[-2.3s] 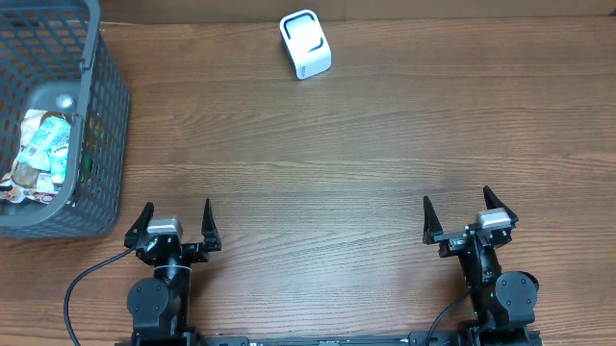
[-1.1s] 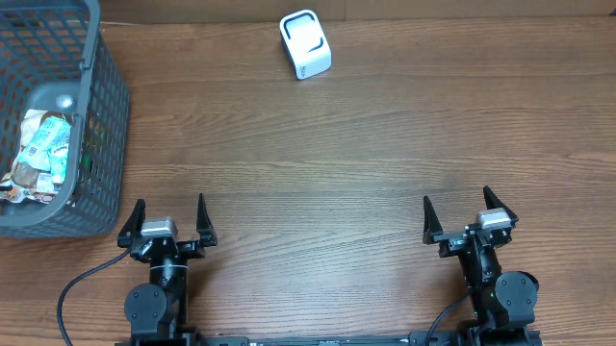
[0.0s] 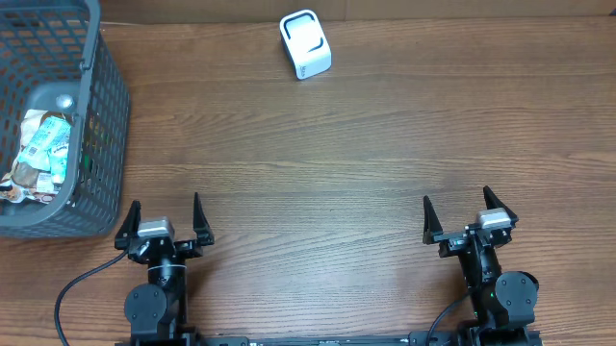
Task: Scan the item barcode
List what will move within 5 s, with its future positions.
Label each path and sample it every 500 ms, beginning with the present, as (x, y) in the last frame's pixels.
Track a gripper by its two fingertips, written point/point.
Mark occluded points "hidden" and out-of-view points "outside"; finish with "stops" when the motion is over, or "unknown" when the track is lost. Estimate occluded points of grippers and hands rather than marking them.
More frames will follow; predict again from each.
robot's left gripper: (140, 201)/(194, 194) (124, 189)/(189, 192) (144, 184)/(206, 197) (136, 171)/(200, 176) (166, 117)/(199, 114) (42, 93)/(108, 72) outside/(39, 110) (15, 175)/(64, 145) (43, 186)/(87, 159) (44, 180)/(88, 154) (58, 183)/(99, 158)

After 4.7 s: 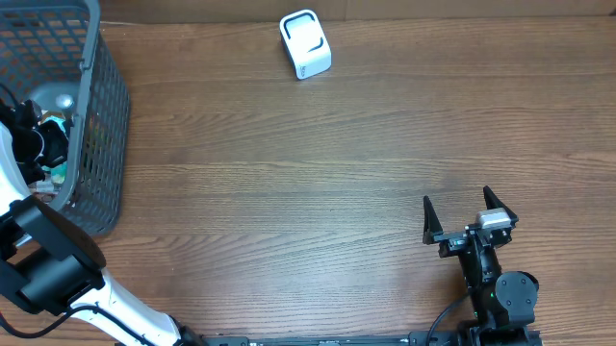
teal, white and green package: (64, 161) hidden (55, 154) (41, 124) (35, 80) (109, 63) (240, 79) (305, 148) (314, 178) (316, 176) (320, 170)
robot's left gripper: (46, 175)/(89, 150) (66, 187)/(103, 165) (75, 182)/(95, 170) (9, 130)/(34, 114) (8, 86)/(31, 68) (103, 55)/(126, 43) (237, 80)/(265, 77) (303, 152)/(327, 153) (302, 180)/(325, 179) (304, 178)/(327, 175) (309, 170)/(332, 167)

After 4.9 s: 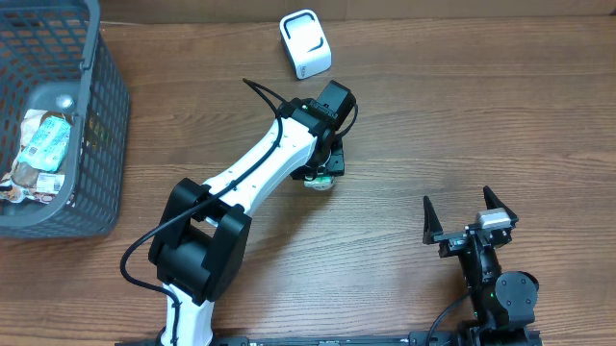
robot's left gripper: (309, 171)/(332, 168) (309, 170)/(332, 168) (309, 170)/(331, 167) (303, 171)/(336, 167) (298, 171)/(342, 166) (294, 175)/(338, 170) (292, 166)/(337, 163) (280, 147)/(328, 146) (268, 118)/(320, 117) (226, 103)/(279, 98) (180, 103)/(233, 91)

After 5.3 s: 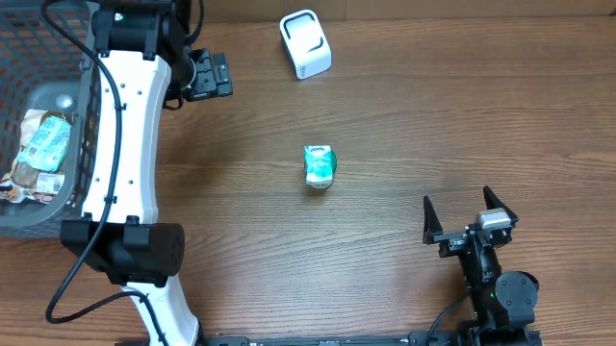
robot's left gripper: (168, 103)/(221, 91) (162, 98)/(216, 89) (160, 97)/(215, 90) (160, 97)/(215, 90) (164, 98)/(218, 90) (173, 97)/(215, 91) (171, 97)/(216, 91) (170, 97)/(218, 90) (167, 98)/(220, 90) (159, 95)/(214, 89) (155, 88)/(211, 84)

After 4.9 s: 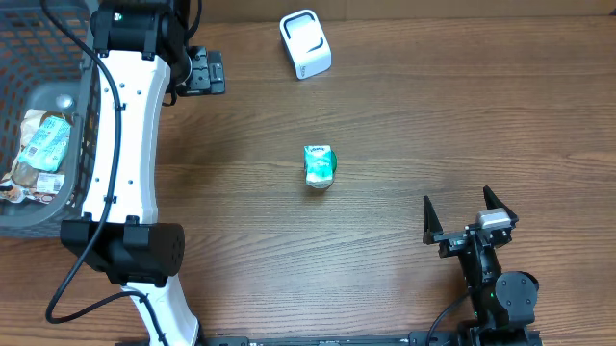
yellow bottle with silver cap: (77, 117) (77, 117) hidden (77, 117) (77, 117) (77, 117) (77, 117) (76, 118) (72, 118) (53, 94) (21, 50)
robot's left gripper: (157, 90)/(212, 85) (168, 80)/(185, 79) (105, 18)/(138, 14) outside/(63, 10) outside/(20, 59) (24, 103)/(69, 83) (55, 122)/(92, 103) (67, 124)/(91, 111) (70, 121)/(85, 113) (28, 91)/(42, 82) outside/(10, 35)

